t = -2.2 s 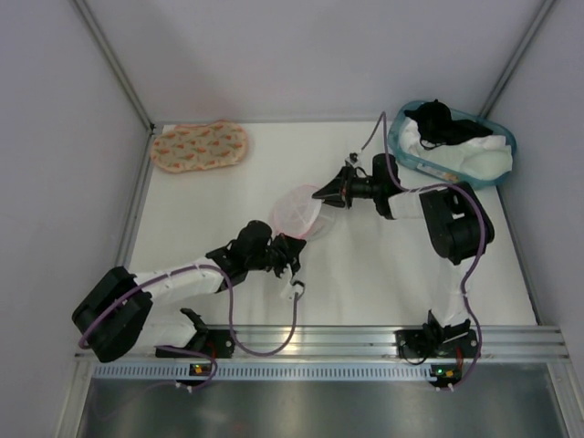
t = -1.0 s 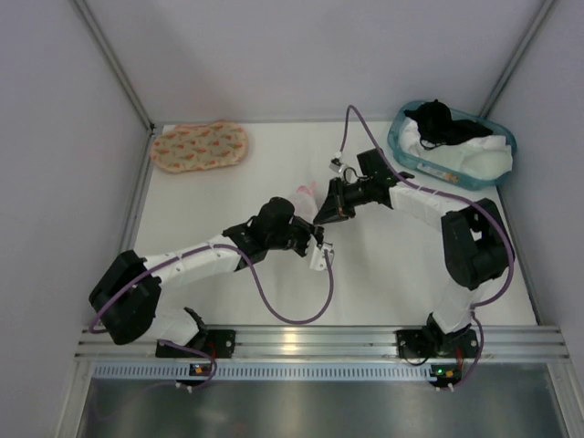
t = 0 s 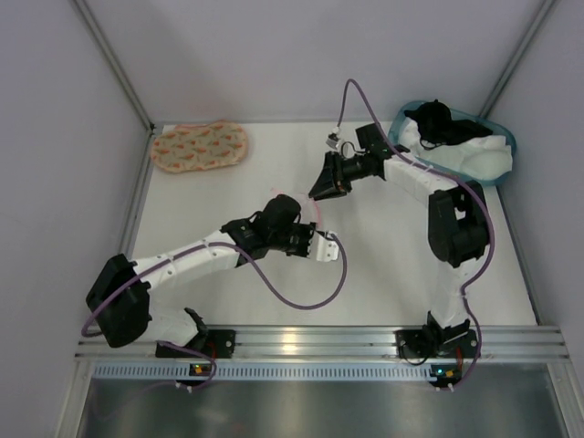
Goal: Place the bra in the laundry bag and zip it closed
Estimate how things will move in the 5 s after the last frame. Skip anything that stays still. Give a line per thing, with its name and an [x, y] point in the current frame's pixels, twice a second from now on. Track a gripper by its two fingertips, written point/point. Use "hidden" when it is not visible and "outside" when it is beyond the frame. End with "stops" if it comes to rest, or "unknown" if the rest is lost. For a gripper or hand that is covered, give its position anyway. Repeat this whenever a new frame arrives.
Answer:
white mesh laundry bag with pink zipper: [296, 219] [297, 220] [297, 220] [296, 221] [293, 222] [295, 225] [299, 233] [298, 232] [295, 228] [297, 238] [300, 244]
robot's left gripper: [319, 242]/[319, 242] [326, 233]/[326, 233] [327, 233]/[327, 233] [327, 236]/[327, 236] [322, 241]/[322, 241] [321, 245]/[321, 245] [328, 233]/[328, 233] [329, 230]/[329, 230] [315, 248]/[315, 248] [317, 254]/[317, 254] [335, 231]/[335, 231]
robot's right gripper: [310, 196]/[314, 199] [326, 201]/[335, 204] [321, 222]/[326, 225] [320, 218]/[320, 218] [319, 205]/[319, 205] [311, 191]/[319, 196] [321, 218]/[329, 221] [315, 222]/[315, 222] [312, 215]/[312, 215] [317, 203]/[325, 205] [321, 224]/[324, 226]

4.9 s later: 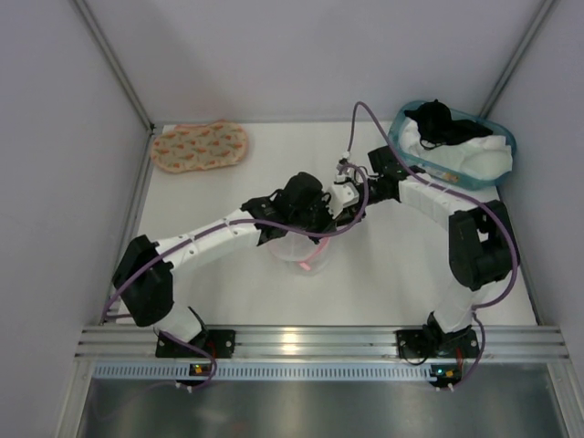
white mesh laundry bag with pink zipper: [300, 245] [299, 244] [298, 241] [298, 239] [301, 238] [299, 237] [294, 231] [293, 196] [292, 159] [289, 142] [289, 136]
robot's left gripper: [335, 230]/[335, 230] [330, 240]/[330, 240] [322, 250]/[322, 250] [323, 247]/[323, 247] [330, 236]/[330, 236] [326, 238]/[326, 238] [317, 244]/[317, 244] [309, 210]/[320, 228] [255, 157]/[277, 169] [236, 157]/[261, 163] [237, 181]/[260, 184]
robot's right gripper: [322, 223]/[327, 227] [319, 221]/[319, 221] [314, 209]/[314, 209] [321, 206]/[326, 207] [321, 226]/[326, 229] [318, 226]/[318, 226] [316, 219]/[316, 219] [319, 198]/[319, 198] [309, 150]/[309, 150] [303, 142]/[312, 151] [341, 145]/[357, 145]

